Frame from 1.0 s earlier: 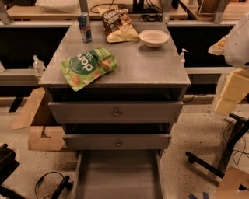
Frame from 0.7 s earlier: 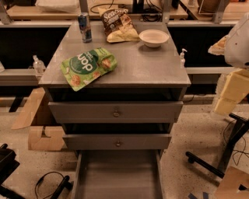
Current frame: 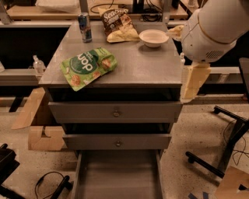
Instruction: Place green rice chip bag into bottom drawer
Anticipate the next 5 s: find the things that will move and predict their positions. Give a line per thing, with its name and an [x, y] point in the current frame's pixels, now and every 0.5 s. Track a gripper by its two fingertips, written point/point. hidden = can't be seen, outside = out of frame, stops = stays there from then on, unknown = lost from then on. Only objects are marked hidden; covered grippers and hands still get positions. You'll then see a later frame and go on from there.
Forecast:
green rice chip bag: [88, 68] [88, 68] [88, 68] [88, 68] [88, 68] [88, 68] [88, 68] [88, 70] [88, 69] [91, 70] [105, 73]
robot gripper with yellow fingers: [186, 101]/[184, 91] [171, 92]/[169, 82] [157, 83]/[154, 73] [140, 74]/[137, 65] [123, 72]/[117, 62] [111, 74]/[102, 61] [108, 79]/[91, 61] [103, 77]/[94, 67] [100, 74]/[96, 70] [103, 75]/[100, 71] [116, 81]/[114, 77]

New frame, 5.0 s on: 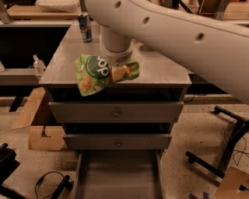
green rice chip bag: [105, 73] [117, 98] [121, 122] [120, 124] [121, 125] [129, 137] [139, 145] [142, 148] [140, 151] [137, 159] [137, 168]
robot gripper with yellow fingers: [116, 81]/[114, 77] [128, 109]/[126, 103] [128, 134]/[127, 129] [127, 136]/[125, 131] [127, 137]/[126, 132] [134, 148]/[133, 143] [142, 156]/[141, 152] [146, 159]/[145, 154] [143, 161]/[142, 156] [141, 168]/[140, 164] [141, 177]/[139, 173]

